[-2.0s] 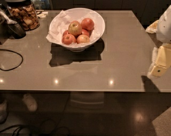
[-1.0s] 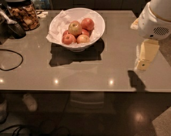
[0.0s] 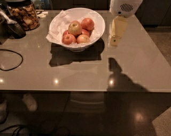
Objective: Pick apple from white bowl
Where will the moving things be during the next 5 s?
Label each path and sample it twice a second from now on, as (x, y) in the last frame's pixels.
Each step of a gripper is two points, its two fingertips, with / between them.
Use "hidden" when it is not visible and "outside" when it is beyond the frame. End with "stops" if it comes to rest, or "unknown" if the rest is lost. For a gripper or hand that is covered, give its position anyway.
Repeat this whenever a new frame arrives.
robot gripper with yellow fingers: (112, 48)/(111, 40) (104, 43)/(103, 36) (96, 38)/(96, 31) (90, 35)/(90, 28) (85, 33)/(86, 27) (78, 30)/(80, 24) (75, 29)/(76, 22) (73, 29)/(75, 23) (72, 30)/(74, 24) stops

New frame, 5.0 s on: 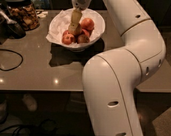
robot gripper with yellow fingers: (72, 31)/(75, 25) (73, 31)/(75, 25) (72, 32)/(75, 25) (73, 31)/(75, 25) (74, 31)/(76, 24) (75, 31)/(77, 25) (76, 32)/(77, 26) (75, 34)/(76, 27) (74, 35)/(75, 28) (74, 35)/(75, 28) (73, 33)/(75, 28)

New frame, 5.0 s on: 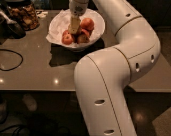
green-red apple: (75, 29) (75, 28) (76, 27) (77, 25) (80, 24) (83, 24) (86, 24) (85, 22) (84, 20) (81, 15) (79, 12)
robot gripper with yellow fingers: (73, 33)/(75, 28) (74, 32)/(76, 27) (74, 31)/(76, 25) (75, 29)/(77, 24) (77, 27)/(80, 23) (80, 27)/(83, 22) (82, 27)/(86, 23) (81, 25)/(85, 21) (80, 22)/(84, 18) (78, 17)/(81, 14) (75, 14)/(79, 11)

